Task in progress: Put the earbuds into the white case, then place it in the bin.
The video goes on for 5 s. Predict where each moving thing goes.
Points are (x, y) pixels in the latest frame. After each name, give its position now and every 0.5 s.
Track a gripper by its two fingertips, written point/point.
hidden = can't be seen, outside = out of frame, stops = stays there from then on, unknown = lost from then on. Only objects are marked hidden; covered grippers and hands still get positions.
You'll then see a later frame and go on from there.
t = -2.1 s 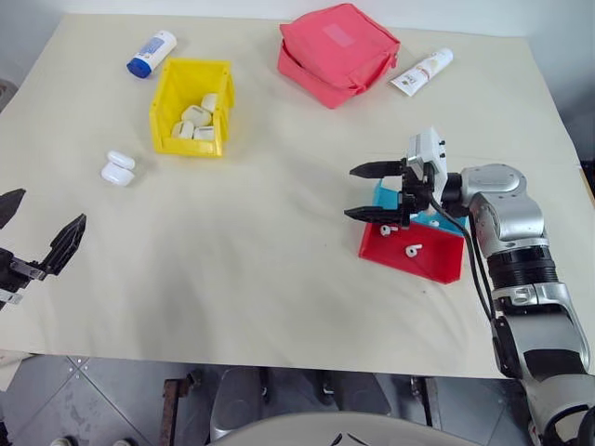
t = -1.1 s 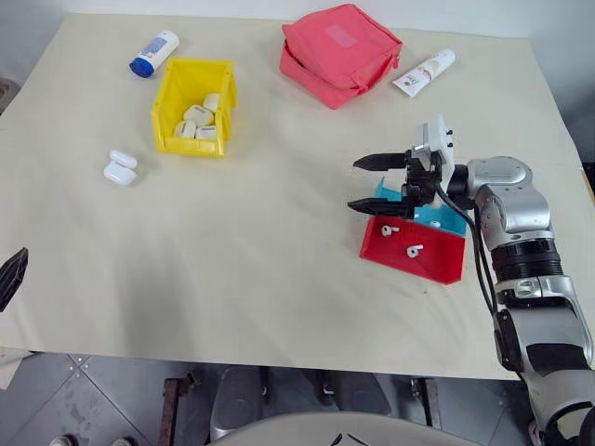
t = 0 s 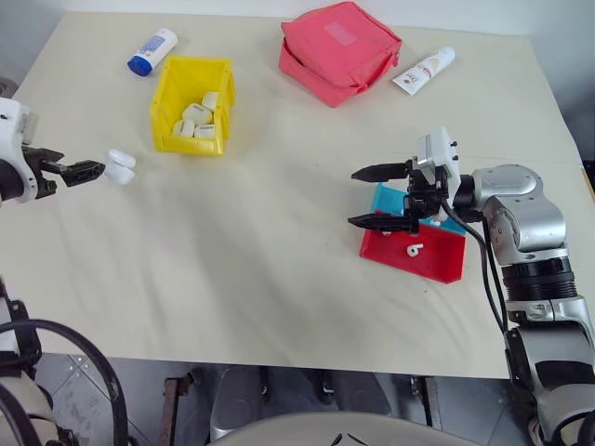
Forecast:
white earbud case: (119, 167) (118, 167) (121, 167) (122, 167) (121, 151) (218, 134) (284, 184) (326, 248) (322, 255) (317, 271) (316, 268)
white earbud: (414, 249) (413, 249) (416, 250) (416, 250) (417, 250) (423, 252) (424, 254) (424, 256) (425, 256) (430, 258) (430, 258)
white earbud: (407, 212) (406, 212) (409, 213) (409, 213) (411, 213) (416, 215) (419, 217) (419, 219) (421, 220) (426, 222) (426, 222)
red and blue tray: (414, 233) (413, 233) (415, 234) (415, 234) (416, 234) (423, 236) (424, 238) (424, 239) (426, 241) stops
left gripper: (93, 165)/(105, 167) (121, 164)/(136, 171) (125, 171)/(141, 184) (128, 167)/(145, 180) (124, 150)/(139, 163) (214, 121)/(233, 156) (280, 167)/(296, 207) (326, 227)/(336, 272) (321, 233)/(330, 280) (318, 248)/(322, 297) (318, 245)/(321, 294)
right gripper: (351, 177)/(348, 220) (351, 180)/(348, 223) (356, 184)/(351, 227) (359, 188)/(353, 230) (361, 185)/(355, 227) (365, 182)/(357, 224) (389, 195)/(379, 237) (418, 214)/(407, 256) (430, 234)/(416, 277) (442, 247)/(431, 287) (445, 253)/(439, 287)

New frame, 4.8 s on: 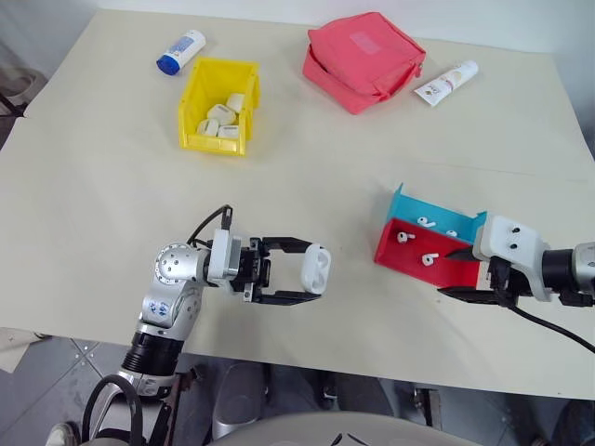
right gripper: (444, 256)/(437, 290) (446, 249)/(442, 282) (444, 247)/(440, 278) (442, 246)/(438, 274) (439, 245)/(434, 272) (431, 245)/(431, 270) (421, 250)/(424, 270) (410, 255)/(416, 269) (416, 249)/(423, 264) (419, 247)/(426, 262) (429, 252)/(434, 269)

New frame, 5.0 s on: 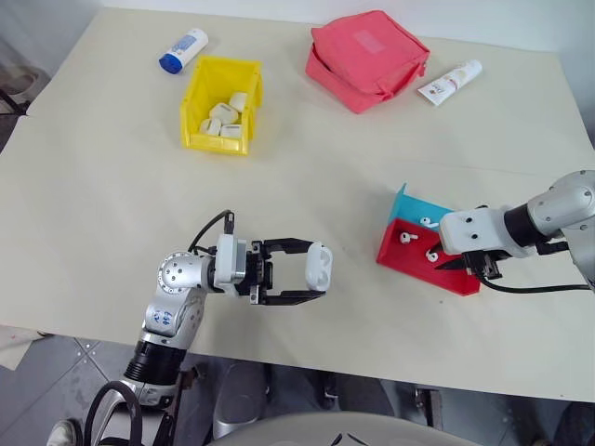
white earbud case: (319, 268) (323, 269) (323, 268) (323, 266) (323, 266) (323, 266) (323, 266) (323, 266) (324, 267) (330, 260) (334, 250)
white earbud: (431, 255) (431, 252) (426, 250) (426, 250) (426, 249) (425, 247) (425, 251) (424, 252) (409, 240) (378, 226) (345, 231)
left gripper: (320, 245)/(325, 293) (324, 247)/(328, 295) (324, 246)/(329, 293) (324, 244)/(329, 292) (324, 243)/(329, 292) (324, 243)/(329, 292) (324, 244)/(329, 292) (324, 244)/(329, 292) (325, 245)/(330, 293) (331, 240)/(336, 286) (334, 229)/(338, 278)
right gripper: (429, 252)/(434, 269) (437, 251)/(439, 272) (427, 252)/(430, 271) (419, 247)/(422, 264) (421, 244)/(421, 260) (425, 241)/(423, 255) (425, 244)/(422, 258) (423, 247)/(421, 258) (405, 234)/(404, 246) (374, 218)/(372, 233) (343, 222)/(340, 238)

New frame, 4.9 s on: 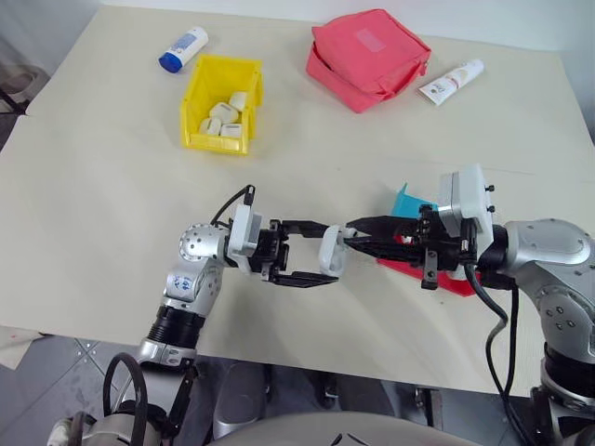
white earbud case: (335, 251) (331, 245) (328, 245) (325, 245) (330, 251) (335, 251) (336, 245) (326, 235) (322, 231) (317, 219) (318, 214)
white earbud: (348, 233) (336, 223) (331, 224) (326, 225) (332, 232) (342, 237) (344, 236) (334, 226) (330, 222) (325, 209) (325, 204)
white earbud: hidden hidden hidden hidden (430, 223) hidden hidden hidden hidden (441, 228) (438, 227)
left gripper: (335, 230)/(338, 279) (331, 225)/(337, 273) (328, 225)/(337, 273) (326, 226)/(337, 273) (331, 231)/(343, 279) (335, 231)/(346, 279) (336, 225)/(346, 273) (325, 217)/(337, 263) (321, 212)/(334, 258) (315, 200)/(329, 245) (315, 197)/(331, 241)
right gripper: (346, 225)/(343, 241) (333, 213)/(329, 230) (329, 214)/(324, 230) (325, 215)/(320, 231) (331, 222)/(326, 238) (339, 227)/(336, 244) (341, 226)/(339, 243) (339, 203)/(334, 236) (354, 189)/(348, 225) (440, 210)/(427, 237) (507, 239)/(490, 263)

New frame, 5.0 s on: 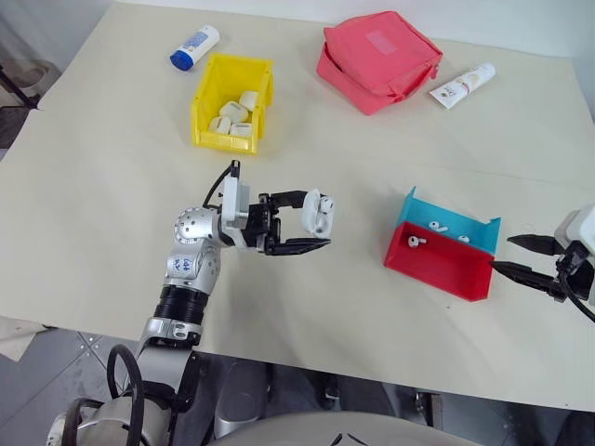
white earbud: (438, 227) (441, 227) (442, 227) hidden (436, 235) (435, 234) (436, 233) (434, 232) (430, 230) (427, 229) (425, 229)
right gripper: (507, 239)/(490, 263) (462, 203)/(451, 222) (444, 194)/(436, 211) (435, 210)/(429, 226) (433, 214)/(428, 230) (435, 219)/(430, 234) (436, 222)/(432, 237) (434, 222)/(432, 237) (430, 222)/(428, 235) (426, 222)/(423, 234) (423, 223)/(419, 233)

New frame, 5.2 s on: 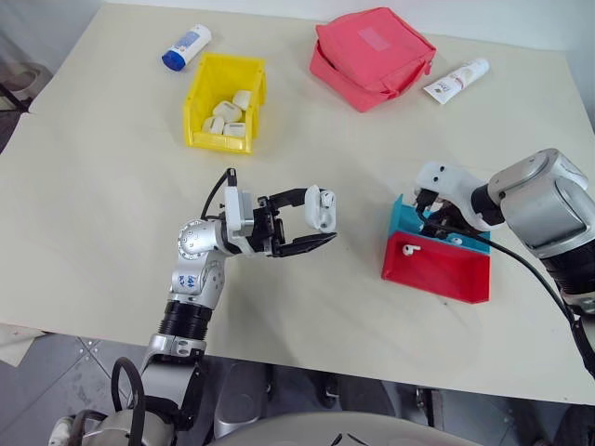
white earbud case: (321, 209) (319, 213) (320, 215) (339, 217) (341, 231) (345, 231) (344, 232) (344, 229) (344, 224) (358, 224) (364, 218)
white earbud: (326, 199) (325, 203) (327, 204) (348, 204) (351, 218) (354, 221) (353, 223) (353, 221) (352, 216) (364, 216) hidden
white earbud: (425, 229) (398, 196) (368, 207) (336, 213) (337, 229) (348, 236) (346, 239) (347, 238) (347, 235) (361, 233) hidden
left gripper: (316, 194)/(337, 234) (314, 197)/(335, 238) (317, 197)/(334, 240) (339, 197)/(353, 244) (341, 210)/(354, 258) (344, 211)/(355, 258) (344, 213)/(353, 260) (344, 209)/(353, 257) (343, 203)/(351, 252) (360, 204)/(361, 247) (366, 199)/(366, 242)
right gripper: (423, 224)/(419, 233) (397, 191)/(391, 203) (365, 201)/(361, 216) (335, 205)/(328, 221) (335, 220)/(329, 237) (346, 229)/(340, 244) (345, 231)/(339, 248) (364, 225)/(358, 243) (386, 216)/(378, 236) (360, 194)/(359, 200) (332, 230)/(329, 235)

